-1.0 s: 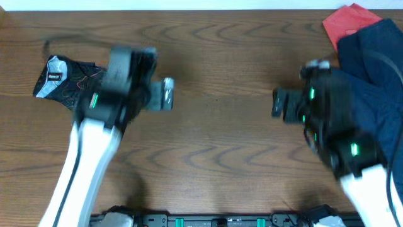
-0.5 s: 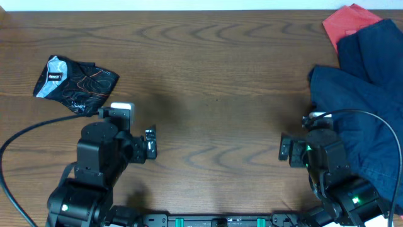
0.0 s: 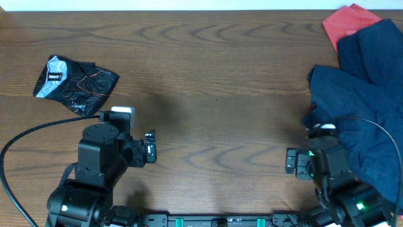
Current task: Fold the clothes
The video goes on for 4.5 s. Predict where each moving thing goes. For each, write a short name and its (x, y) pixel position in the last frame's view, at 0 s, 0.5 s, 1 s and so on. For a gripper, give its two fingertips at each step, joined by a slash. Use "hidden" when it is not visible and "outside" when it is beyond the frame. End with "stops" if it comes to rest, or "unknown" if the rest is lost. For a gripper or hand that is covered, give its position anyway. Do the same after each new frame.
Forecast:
robot's left gripper: (117, 125)/(153, 128) (118, 125)/(154, 128) (118, 125)/(154, 128) (118, 125)/(154, 128) (118, 125)/(154, 128) (102, 139)/(139, 138) (110, 132)/(143, 130) (112, 127)/(145, 126) stops
robot's right gripper: (291, 149)/(327, 151) (305, 124)/(341, 127) (296, 126)/(331, 125) (292, 127)/(327, 125) stops

